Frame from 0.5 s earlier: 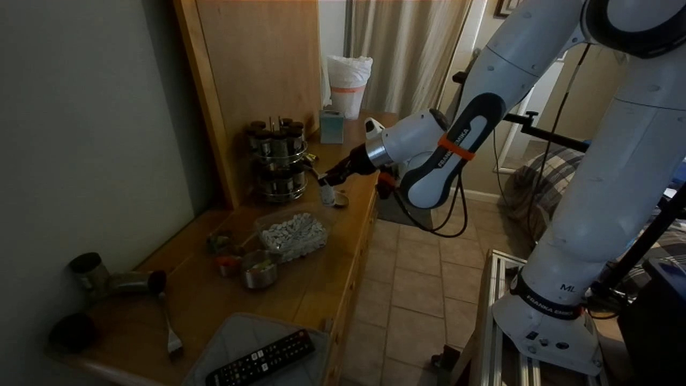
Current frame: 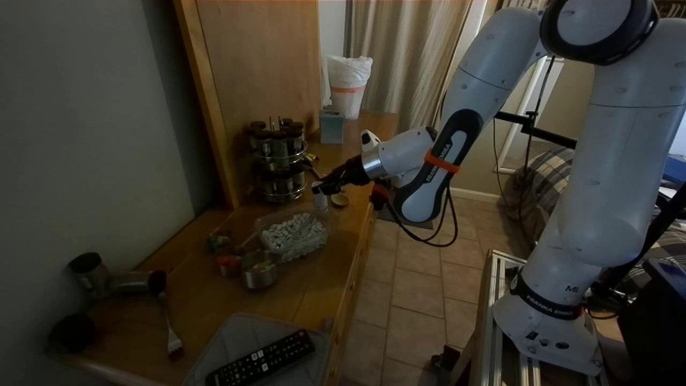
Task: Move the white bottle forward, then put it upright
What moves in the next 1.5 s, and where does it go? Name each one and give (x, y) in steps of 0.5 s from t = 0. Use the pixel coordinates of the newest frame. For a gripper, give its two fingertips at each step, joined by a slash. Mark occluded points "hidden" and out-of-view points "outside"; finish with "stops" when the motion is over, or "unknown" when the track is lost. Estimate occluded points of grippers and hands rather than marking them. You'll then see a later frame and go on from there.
gripper: (319, 184)/(313, 191) (316, 186)/(309, 196) (318, 177)/(307, 192) (323, 161)/(311, 173)

